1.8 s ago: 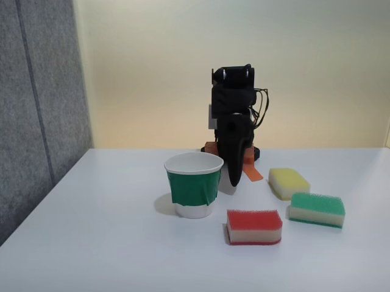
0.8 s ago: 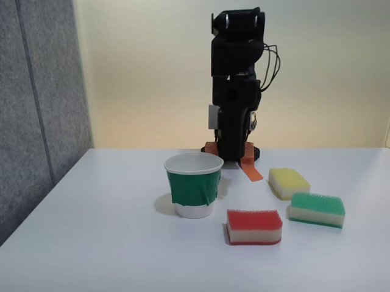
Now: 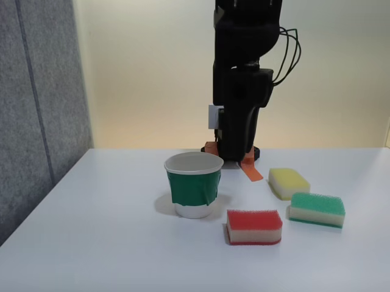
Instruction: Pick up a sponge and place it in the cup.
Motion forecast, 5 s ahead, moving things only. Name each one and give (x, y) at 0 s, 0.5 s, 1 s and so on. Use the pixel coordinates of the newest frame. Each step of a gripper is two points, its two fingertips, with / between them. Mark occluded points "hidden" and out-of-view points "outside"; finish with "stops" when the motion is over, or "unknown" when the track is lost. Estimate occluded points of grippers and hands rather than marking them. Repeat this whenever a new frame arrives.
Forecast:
red and white sponge: (254, 228) (254, 228) (254, 228) (254, 228) (254, 226) (255, 225) (256, 228) (252, 222) (227, 186) (201, 150) (192, 144)
black robot gripper: (238, 161)/(238, 160) (236, 193)/(236, 189) (260, 213)/(258, 205) (270, 229)/(266, 214) (261, 233)/(258, 219) (254, 230)/(253, 221) (257, 233)/(256, 225) (254, 228)/(253, 221) (228, 191)/(229, 186) (202, 155)/(204, 151) (194, 141)/(196, 138)

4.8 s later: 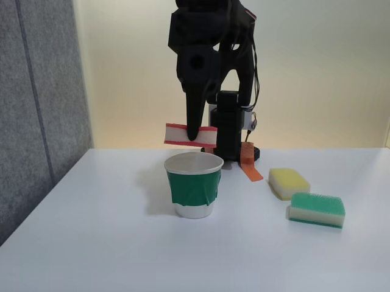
red and white sponge: (191, 136) (194, 156) (193, 169) stops
black robot gripper: (192, 140)/(194, 137) (196, 142)/(199, 139) (200, 142)/(202, 139) (216, 160)/(217, 157) (231, 178)/(231, 175) (239, 185)/(238, 182) (236, 185)/(236, 183) stops

